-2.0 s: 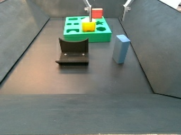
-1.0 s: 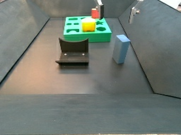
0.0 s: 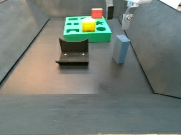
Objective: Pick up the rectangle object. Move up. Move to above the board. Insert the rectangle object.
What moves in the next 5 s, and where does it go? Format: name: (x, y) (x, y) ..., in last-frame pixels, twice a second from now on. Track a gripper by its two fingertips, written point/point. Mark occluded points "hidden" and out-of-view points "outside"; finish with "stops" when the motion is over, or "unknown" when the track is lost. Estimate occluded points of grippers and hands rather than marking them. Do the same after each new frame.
blue rectangular block: (121, 49) (121, 49) (121, 49) (121, 49) (121, 49) (120, 48) (118, 47) (119, 47) (119, 43) (121, 29) (125, 13)
gripper: (109, 19)/(124, 28) (112, 21)/(121, 30) (110, 27)/(119, 38) (108, 32)/(118, 43) (109, 37)/(119, 48) (113, 41)/(124, 52) (115, 43)/(120, 48) (115, 43)/(120, 48) (116, 38)/(121, 43) (118, 26)/(123, 30) (122, 7)/(128, 11)

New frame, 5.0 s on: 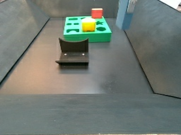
blue rectangular block: (125, 13) (128, 5) (130, 0) hidden hidden hidden hidden hidden hidden (81, 0) (78, 1)
gripper: (122, 7)/(128, 11) outside outside outside outside outside outside outside outside outside outside

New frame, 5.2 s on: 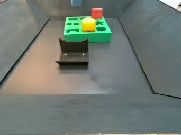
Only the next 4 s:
blue rectangular block: (76, 1) (74, 3) (74, 5) (73, 8) (73, 9) (72, 10) (72, 12) (73, 15) (73, 17)
gripper: outside outside (68, 6)/(75, 6) (69, 8)/(76, 8) (69, 7)/(76, 8) (68, 7)/(75, 7) (69, 9)/(76, 10) (70, 14)/(76, 14) (69, 16)/(75, 16)

